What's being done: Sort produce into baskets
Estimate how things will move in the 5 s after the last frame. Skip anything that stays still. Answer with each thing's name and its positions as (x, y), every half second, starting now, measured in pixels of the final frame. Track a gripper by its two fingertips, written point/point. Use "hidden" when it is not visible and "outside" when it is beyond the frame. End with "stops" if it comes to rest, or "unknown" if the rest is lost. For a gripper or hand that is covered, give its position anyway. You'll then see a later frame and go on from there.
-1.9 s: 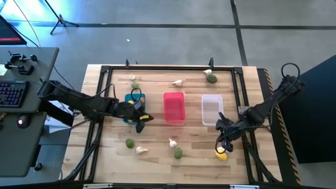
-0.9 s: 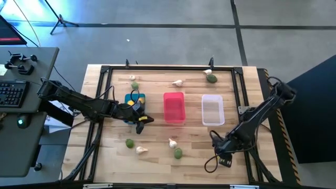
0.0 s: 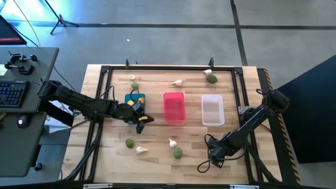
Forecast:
yellow lemon: hidden hidden (174, 118) (167, 109) (148, 108) (137, 107) (133, 106) (133, 106) stops
robot's left gripper: (154, 120)/(154, 120) (152, 116)/(152, 116) (147, 111)/(147, 111) (143, 106)/(143, 106) (133, 102)/(133, 102) (122, 96)/(122, 96) (121, 94)/(121, 94) (121, 93)/(121, 93) (121, 95)/(121, 95) (122, 96)/(122, 96) (123, 98)/(123, 98)
robot's right gripper: (218, 158)/(220, 152) (209, 154)/(211, 151) (180, 131)/(182, 128) (166, 108)/(168, 105) (148, 108)/(150, 105) (135, 106)/(137, 103) (133, 106)/(137, 104) (133, 105)/(138, 102) (137, 103)/(138, 102) (136, 105)/(136, 105) (138, 103)/(138, 103)

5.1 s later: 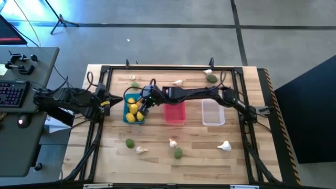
robot's left gripper: (123, 99)/(123, 99) (128, 102)/(128, 102) (128, 102)/(128, 102) (133, 108)/(133, 108) (151, 127)/(151, 127) (171, 136)/(170, 138) (174, 140)/(172, 147) (177, 140)/(173, 148) (176, 141)/(171, 148) (173, 142)/(170, 146) (182, 131)/(181, 134)
robot's right gripper: (141, 100)/(141, 100) (143, 97)/(143, 97) (156, 105)/(156, 105) (179, 106)/(179, 106) (204, 115)/(204, 115) (213, 113)/(213, 113) (215, 115)/(215, 115) stops

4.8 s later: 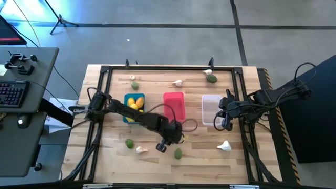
white garlic bulb: hidden hidden (213, 110) (215, 110) (213, 111) hidden hidden hidden (175, 112) (175, 114) (175, 116)
clear plastic basket: (213, 110) (213, 110) (213, 110) (213, 110) (213, 110) (209, 110) (205, 110) stops
robot's left gripper: (176, 139)/(174, 142) (201, 113)/(201, 116) (216, 108)/(217, 111) (217, 109)/(218, 112) (215, 110)/(216, 112) (209, 107)/(210, 110) (191, 105)/(192, 108) (180, 107)/(181, 110) (180, 106)/(181, 112) (186, 102)/(189, 108) (193, 105)/(194, 107)
robot's right gripper: (217, 115)/(217, 115) (219, 105)/(219, 105) (224, 97)/(224, 97) (224, 97)/(224, 97) (224, 97)/(224, 97) (225, 98)/(225, 98) (225, 98)/(225, 98) (225, 98)/(225, 98) (219, 104)/(219, 104) (211, 112)/(211, 112) (209, 115)/(209, 115)

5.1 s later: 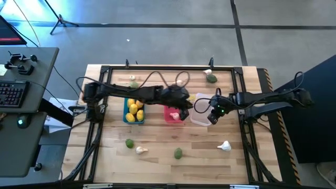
white garlic bulb: (225, 146) (225, 146) (225, 146) (225, 146) (225, 146) (225, 146) (220, 144) (189, 109) (168, 101) stops
robot's left gripper: (192, 105)/(193, 106) (183, 103)/(184, 104) (171, 100)/(171, 100) (156, 93)/(156, 93) (152, 88)/(152, 89) (150, 89)/(150, 89) (150, 87)/(150, 88) (149, 83)/(149, 83) (146, 79)/(146, 79) stops
robot's right gripper: (210, 115)/(210, 115) (214, 114)/(214, 114) (219, 113)/(219, 113) (227, 141)/(228, 141) (222, 147)/(231, 144) (222, 147)/(229, 145) (219, 142)/(220, 141) (190, 108)/(191, 106) (170, 99)/(170, 98) (171, 98)/(171, 97) (170, 102)/(171, 96)

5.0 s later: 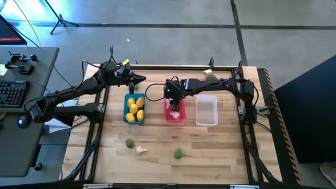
white garlic bulb: (208, 72) (208, 72) hidden (208, 72) (208, 72) (208, 72) hidden hidden hidden (176, 99) (171, 106)
robot's right gripper: (170, 102)/(171, 96) (174, 92)/(175, 89) (189, 69)/(190, 69) (202, 70)/(207, 68) (205, 71)/(212, 68) (204, 74)/(211, 71) (203, 75)/(208, 73) (199, 75)/(201, 74) (185, 86)/(187, 85) (179, 102)/(182, 99) (175, 107)/(177, 105)

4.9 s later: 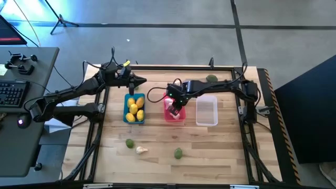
small white garlic bulb: hidden (132, 78) (132, 78) (132, 78) hidden hidden (146, 77) (156, 85) (165, 93) (172, 98) (175, 102)
robot's left gripper: (146, 80)/(147, 80) (139, 81)/(139, 81) (136, 81)/(136, 81) (129, 77)/(133, 78) (132, 76)/(135, 77) (133, 74)/(133, 74) (142, 73)/(142, 73) (158, 82)/(158, 82) (164, 91)/(164, 91) (171, 96)/(171, 96) (176, 99)/(176, 99)
robot's right gripper: (175, 107)/(177, 104) (175, 108)/(177, 105) (174, 109)/(177, 104) (173, 110)/(177, 104) (173, 109)/(177, 103) (174, 106)/(179, 100) (183, 98)/(187, 91) (184, 80)/(184, 79) (177, 74)/(177, 74) (186, 78)/(186, 78) (192, 75)/(192, 75)

